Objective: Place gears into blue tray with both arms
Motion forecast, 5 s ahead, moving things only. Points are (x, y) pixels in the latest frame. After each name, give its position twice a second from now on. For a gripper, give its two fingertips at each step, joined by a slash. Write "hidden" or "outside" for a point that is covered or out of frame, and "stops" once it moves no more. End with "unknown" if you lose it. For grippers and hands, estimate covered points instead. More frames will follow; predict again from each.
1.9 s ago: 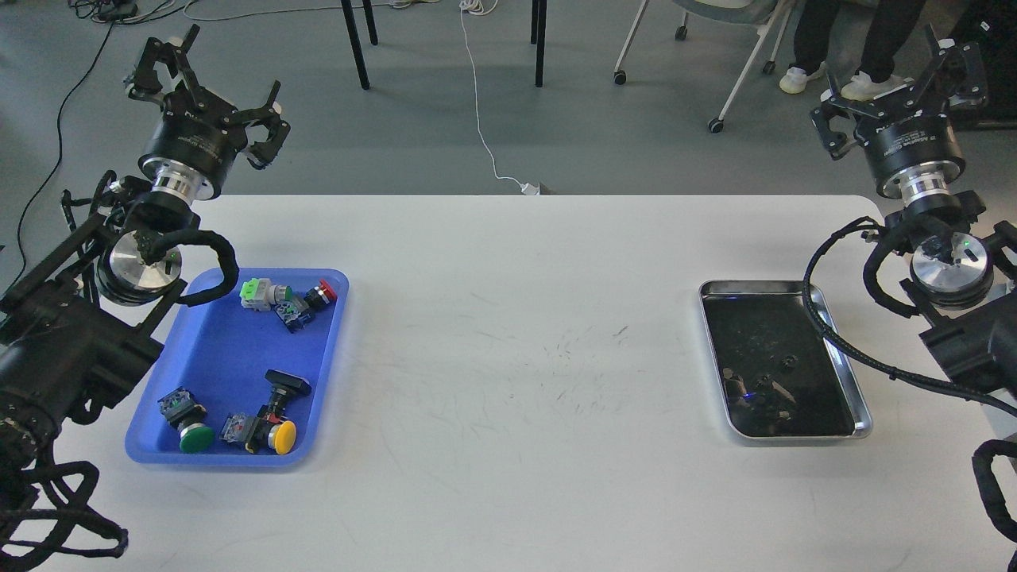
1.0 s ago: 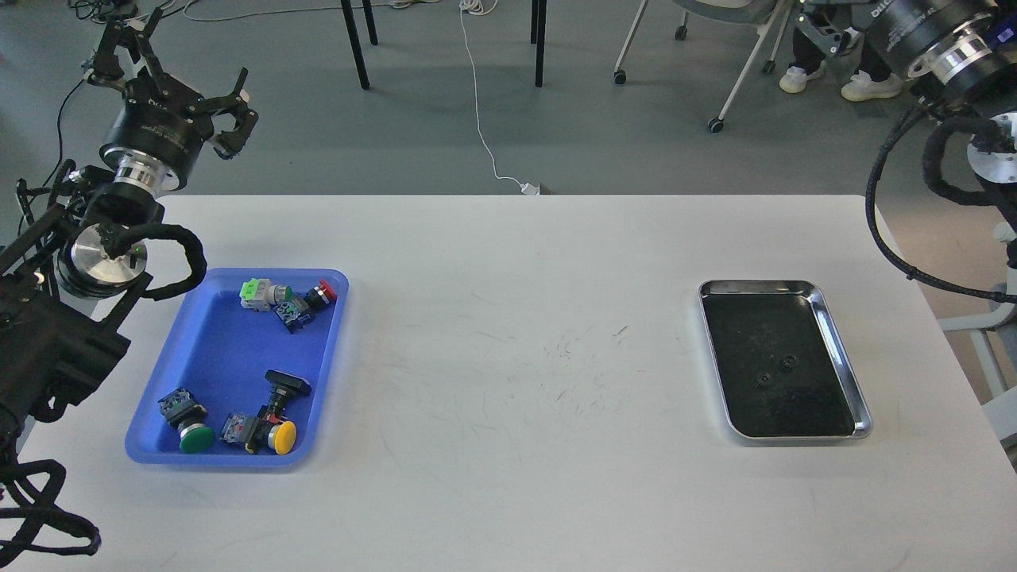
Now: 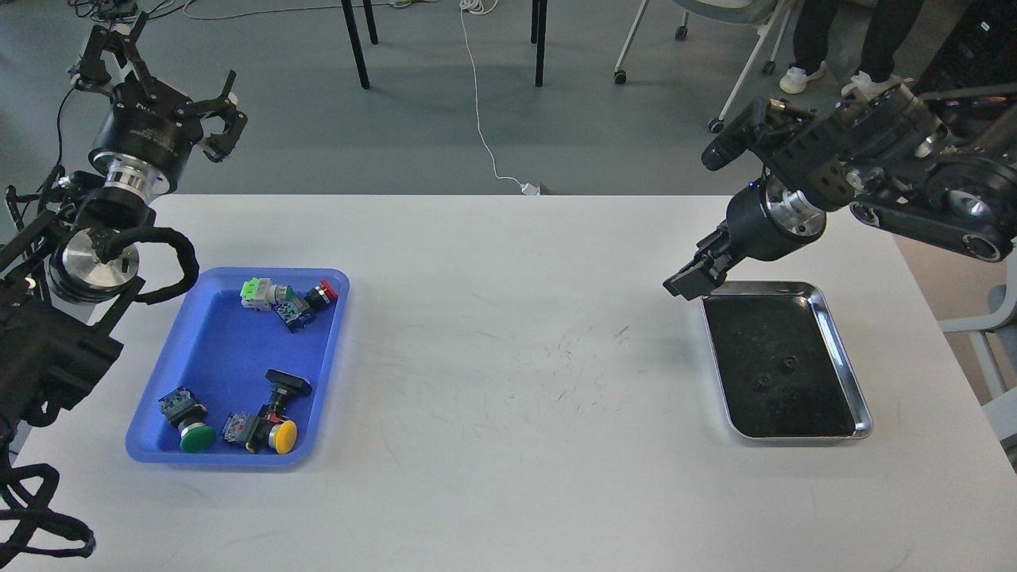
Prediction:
small black gear: (764, 378) hidden (764, 378) (764, 378) (731, 377) (647, 373) (562, 368) (513, 379) (491, 392) stops
robot's left gripper: (144, 24)/(225, 73) (146, 34)/(226, 83) (151, 46)/(229, 94) (158, 51)/(235, 99) (156, 59)/(232, 106) (155, 59)/(232, 106) (151, 58)/(228, 105) (152, 59)/(228, 107) (152, 60)/(228, 108) (139, 56)/(216, 105) (207, 48)/(260, 114)
robot's right gripper: (671, 287)/(703, 252) (745, 369)/(768, 339) (764, 392)/(783, 367) (751, 396)/(767, 375) (751, 389)/(755, 384) (710, 350)/(713, 345) (560, 362)/(563, 357) (513, 380)/(517, 375) (489, 400)/(503, 382) (481, 385)/(513, 346) (608, 93)/(640, 118)

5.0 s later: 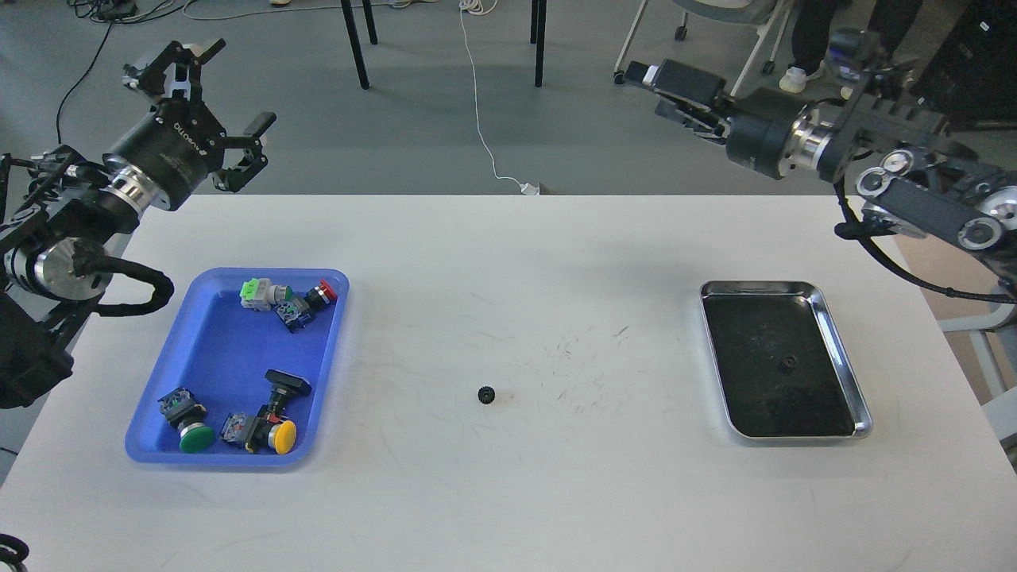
small black gear: (486, 394) hidden hidden hidden (486, 394) (488, 395) (451, 345) (290, 330) (245, 347) stops
robot's left gripper: (211, 48)/(262, 114) (464, 133)/(445, 174) (528, 371)/(495, 325) (510, 404)/(489, 367) (495, 398)/(481, 374) (499, 408)/(489, 391) (481, 352)/(477, 345) (278, 323)/(271, 316) (256, 353)/(235, 337) (271, 284)/(227, 275) (243, 11)/(268, 83)
robot's right gripper: (615, 86)/(646, 114) outside/(825, 53) (931, 43)/(850, 111) (929, 109)/(844, 159) (930, 109)/(842, 149) (937, 105)/(848, 144) (946, 99)/(854, 138) (947, 97)/(855, 136) (950, 93)/(858, 132) (963, 83)/(868, 125) outside/(939, 65)

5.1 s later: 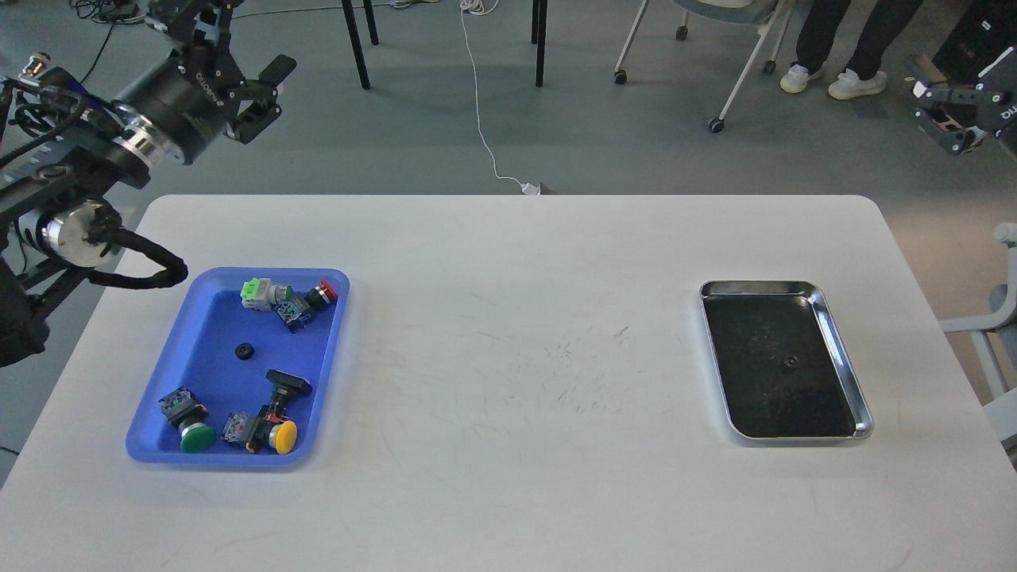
small black gear: (790, 362) (790, 362) hidden hidden hidden hidden (768, 360) (620, 347) (512, 378) (520, 378) (529, 383)
robot's left gripper: outside/(285, 52) outside/(254, 53) (185, 6)/(260, 63) (184, 21)/(258, 77) (181, 21)/(256, 77) (176, 19)/(251, 75) (170, 12)/(247, 68) (172, 10)/(249, 66) (165, 9)/(242, 66) (148, 1)/(228, 59) outside/(217, 57)
robot's right gripper: outside/(913, 50) (739, 112)/(779, 137) (772, 311)/(818, 279) (779, 363)/(809, 339) (780, 375)/(806, 353) (775, 369)/(789, 357) (776, 358)/(781, 353) (610, 350)/(614, 345) (510, 388)/(515, 383) (521, 381)/(528, 373) (515, 382)/(541, 356)

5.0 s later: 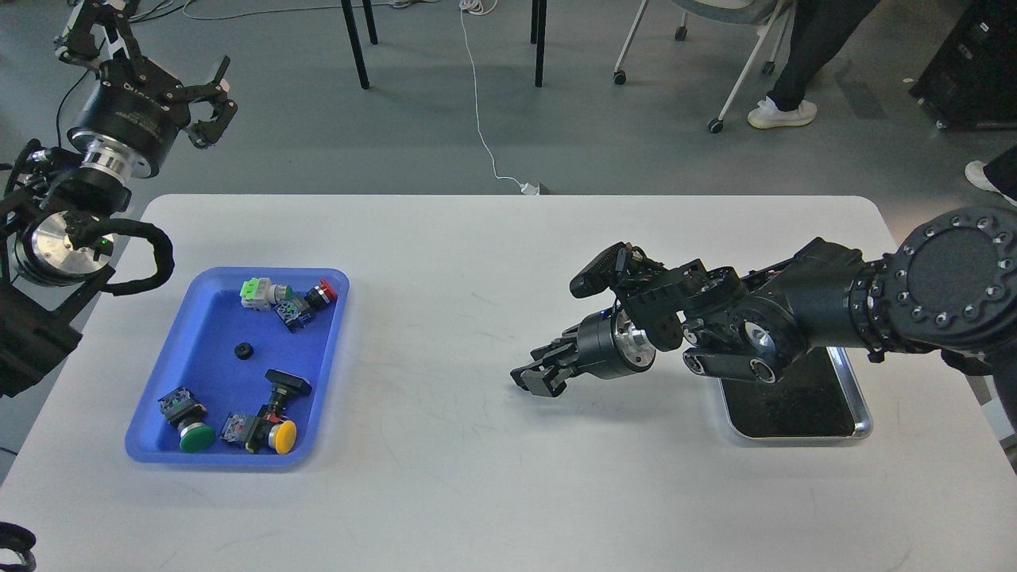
small black gear: (529, 383) (529, 383) (529, 383) hidden hidden hidden (529, 383) (529, 383) (416, 304) (309, 330) (286, 355)
robot's left gripper: outside/(217, 58) outside/(249, 60) (412, 57)/(408, 118) (575, 323)/(533, 284) (606, 394)/(573, 341) (582, 404)/(552, 357) (554, 390)/(535, 362) (532, 384)/(527, 376) (449, 307)/(442, 300) (308, 333)/(300, 326) (300, 365)/(269, 341)
robot's right gripper: (516, 383)/(541, 358) (569, 158)/(613, 156) outside/(780, 23) outside/(897, 30) (970, 61)/(879, 107) (958, 100)/(868, 141) (956, 113)/(866, 153) (963, 109)/(872, 149) (970, 105)/(878, 145) (968, 97)/(876, 138) (968, 93)/(874, 134)

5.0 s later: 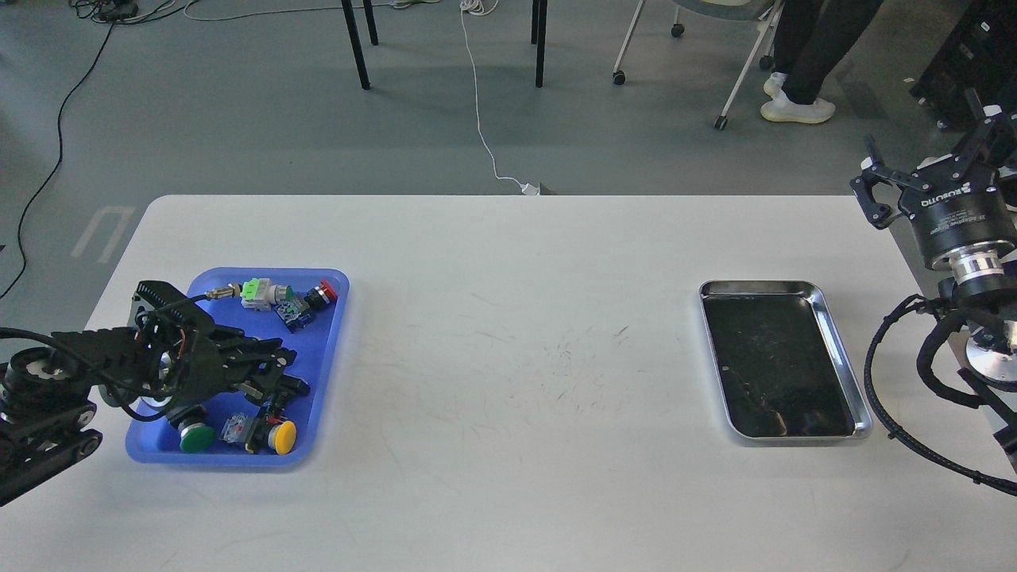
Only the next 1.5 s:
robot's left gripper: (300, 365)/(269, 340) (310, 240)/(262, 239) (209, 15)/(242, 84) unknown
robot's right gripper: (967, 93)/(874, 134) (987, 31)/(885, 78) outside/(936, 4) unknown

